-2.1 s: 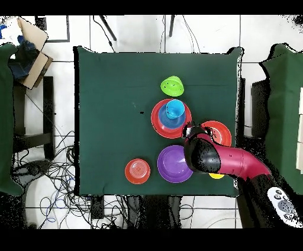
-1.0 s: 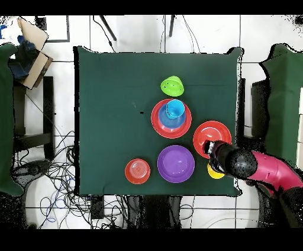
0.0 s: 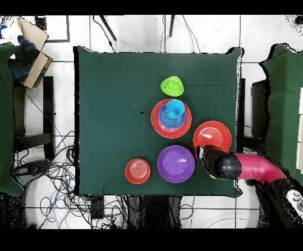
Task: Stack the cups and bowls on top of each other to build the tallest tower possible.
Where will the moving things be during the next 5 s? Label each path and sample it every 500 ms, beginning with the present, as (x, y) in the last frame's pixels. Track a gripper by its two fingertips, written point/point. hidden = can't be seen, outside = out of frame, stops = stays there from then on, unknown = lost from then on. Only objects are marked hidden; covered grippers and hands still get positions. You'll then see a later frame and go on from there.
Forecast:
red plate: (212, 140) (206, 142) (201, 141) stops
gripper: (199, 146)/(208, 147) (190, 141)/(198, 141) (187, 140)/(195, 139) (188, 141)/(196, 141) (192, 142)/(200, 141) (198, 139)/(207, 140) (203, 136)/(212, 137) (199, 135)/(208, 136) (200, 137)/(209, 138) (205, 137)/(213, 138) (206, 136)/(214, 137)

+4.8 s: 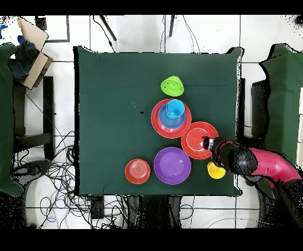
gripper: (205, 136)/(214, 137) (205, 134)/(213, 135) (205, 134)/(213, 135) (207, 134)/(215, 135) (210, 132)/(219, 133) (221, 132)/(229, 133) (226, 132)/(234, 133) (222, 131)/(230, 131) (214, 130)/(223, 129) (208, 130)/(217, 129) (204, 129)/(212, 128)

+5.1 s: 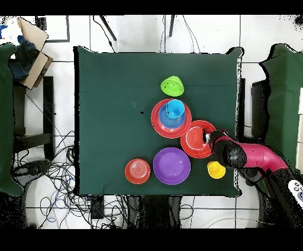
red plate: (199, 139) (199, 139) (198, 139) (198, 134) (201, 131) (199, 132) (196, 133) (197, 133) (198, 134) (196, 137) (189, 133)
gripper: (205, 129)/(212, 128) (205, 129)/(212, 128) (206, 129)/(212, 128) (211, 127)/(213, 127) (210, 126)/(219, 126) (209, 128)/(218, 128) (214, 130)/(214, 130) (214, 129)/(214, 129) (221, 134)/(221, 134) (221, 135)/(221, 135) (211, 130)/(211, 130)

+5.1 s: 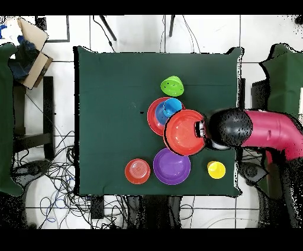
red plate: (187, 132) (168, 116) (164, 108) (148, 94) (142, 89) stops
light blue cup: (172, 108) hidden hidden (167, 108) (164, 108) stops
green bowl: (172, 86) (172, 86) (172, 86) (173, 86) (177, 80) (178, 78) stops
gripper: (208, 128)/(208, 128) (189, 110)/(189, 110) (184, 103)/(186, 102) (182, 104)/(193, 104) (181, 105)/(192, 104) (182, 94)/(193, 94) (185, 94)/(195, 94) (189, 95)/(199, 95) (196, 92)/(207, 93) (206, 90)/(216, 91) (200, 89)/(211, 90)

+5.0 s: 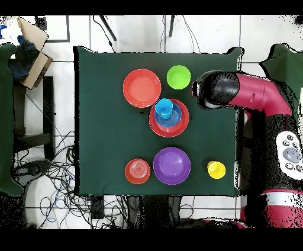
gripper: (201, 89)/(212, 90) (197, 88)/(207, 88) (200, 90)/(211, 91) (199, 92)/(209, 93) (193, 83)/(203, 83) (186, 78)/(196, 78) (184, 81)/(193, 81) (186, 80)/(196, 81) (193, 82)/(203, 83) (199, 65)/(210, 66) (197, 53)/(208, 54)

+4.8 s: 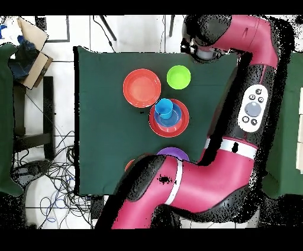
gripper: (199, 54)/(209, 56) (193, 55)/(203, 56) (186, 58)/(196, 60) (183, 54)/(192, 55) (183, 50)/(193, 51) (185, 51)/(194, 52) (194, 59)/(203, 61) (203, 74)/(212, 76) (196, 76)/(205, 77) (196, 71)/(206, 73) (194, 71)/(204, 73)

